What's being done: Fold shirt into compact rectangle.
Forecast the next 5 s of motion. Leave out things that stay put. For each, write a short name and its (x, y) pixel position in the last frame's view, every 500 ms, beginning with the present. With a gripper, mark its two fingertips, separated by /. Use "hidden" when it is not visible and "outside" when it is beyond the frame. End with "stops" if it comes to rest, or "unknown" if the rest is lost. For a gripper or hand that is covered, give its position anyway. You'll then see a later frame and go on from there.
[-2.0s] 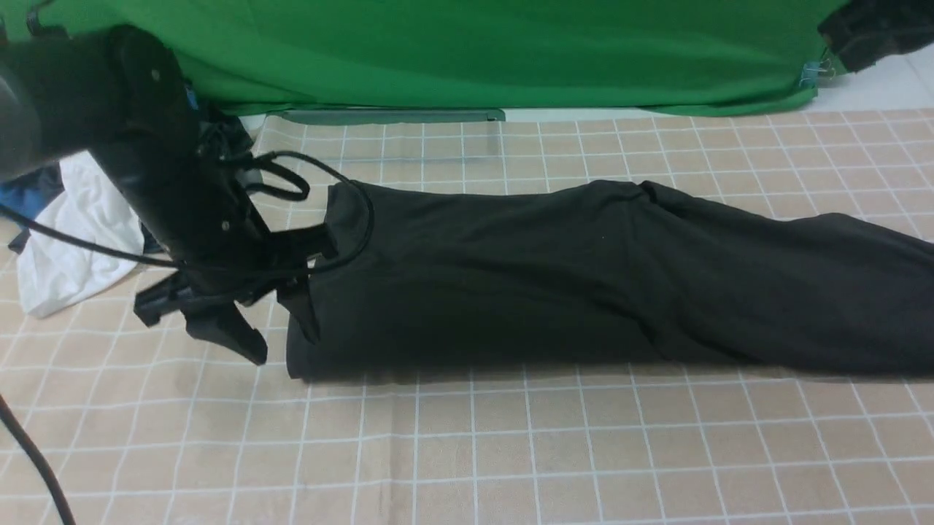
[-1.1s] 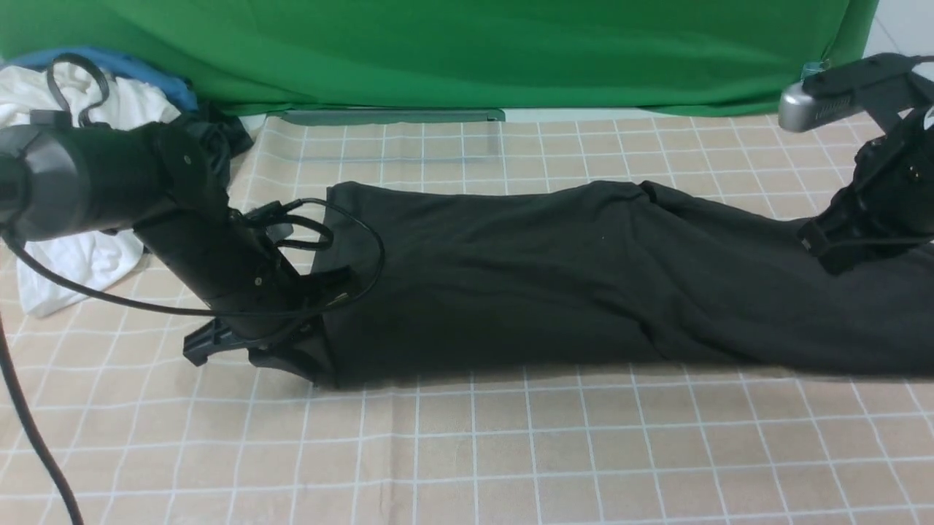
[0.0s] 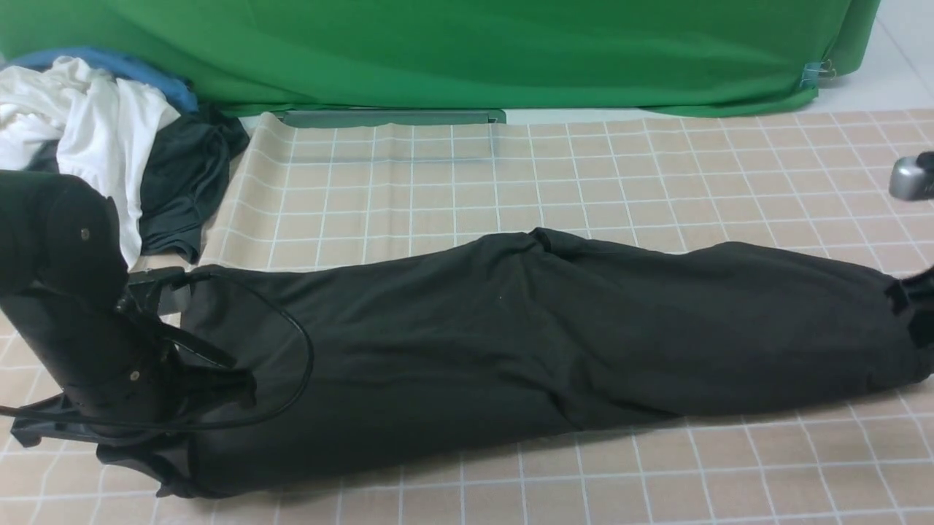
dark gray shirt: (534, 354) (535, 380) (536, 406) (536, 422) (533, 427) (546, 431) (556, 430) (558, 420) (500, 426) (443, 431) (435, 432)
robot's left gripper: (180, 469)/(183, 469) (181, 464)/(184, 464) (148, 477)/(152, 476) outside (82, 523)/(137, 515) (106, 414)/(177, 401) (115, 365)/(177, 353) (75, 130)/(78, 130) (31, 149)/(33, 148) (75, 177)/(77, 176) (81, 183)/(84, 182)
robot's right gripper: (917, 338)/outside (863, 365)/(926, 365) outside outside outside outside outside (844, 302)/(852, 300) (430, 354)/(437, 351) (266, 430)/(291, 419) (310, 391)/(325, 383)

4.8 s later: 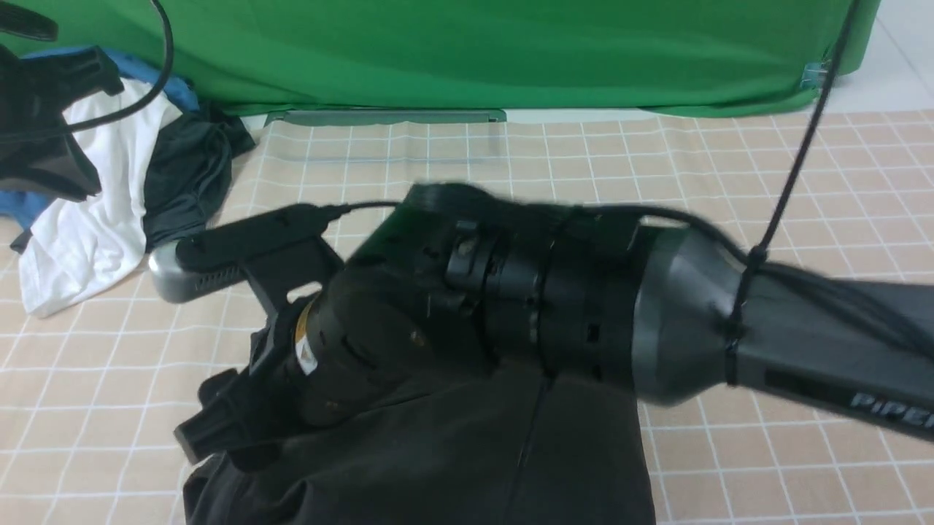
robot's left gripper: (82, 183)/(84, 182) (82, 180)/(85, 178) (89, 137)/(94, 135) (104, 132)/(109, 130) (101, 133)/(106, 130) (101, 133)/(106, 130) (103, 121)/(108, 119) (118, 102)/(123, 99) (119, 120)/(124, 118) (116, 123)/(120, 121) (101, 126)/(106, 124)
robot's right gripper: (234, 434)/(314, 398) (297, 473)/(301, 471) (373, 439)/(377, 437) outside (680, 516)/(683, 514) outside outside outside outside outside outside

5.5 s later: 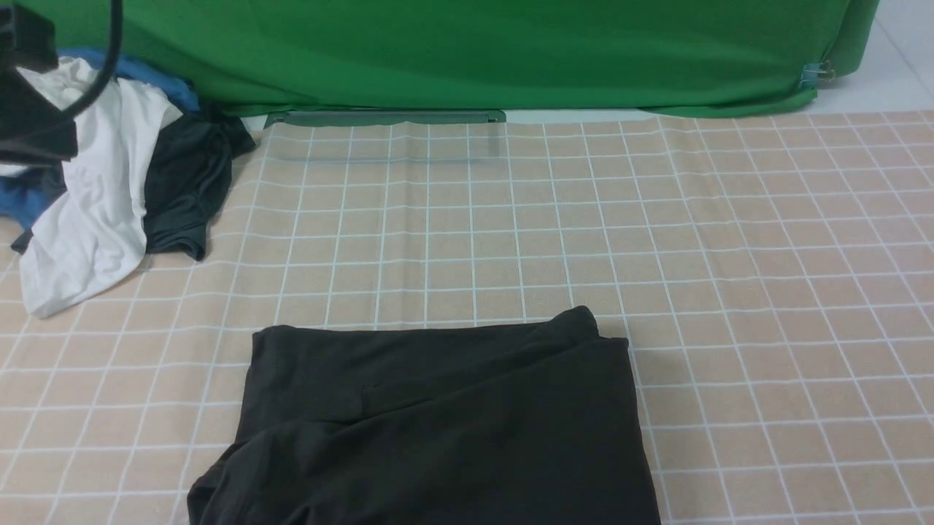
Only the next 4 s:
robot's left gripper: (49, 140)/(55, 138) (68, 303)/(73, 303) outside outside/(7, 355) (12, 425)/(17, 424) (41, 458)/(46, 457) stops

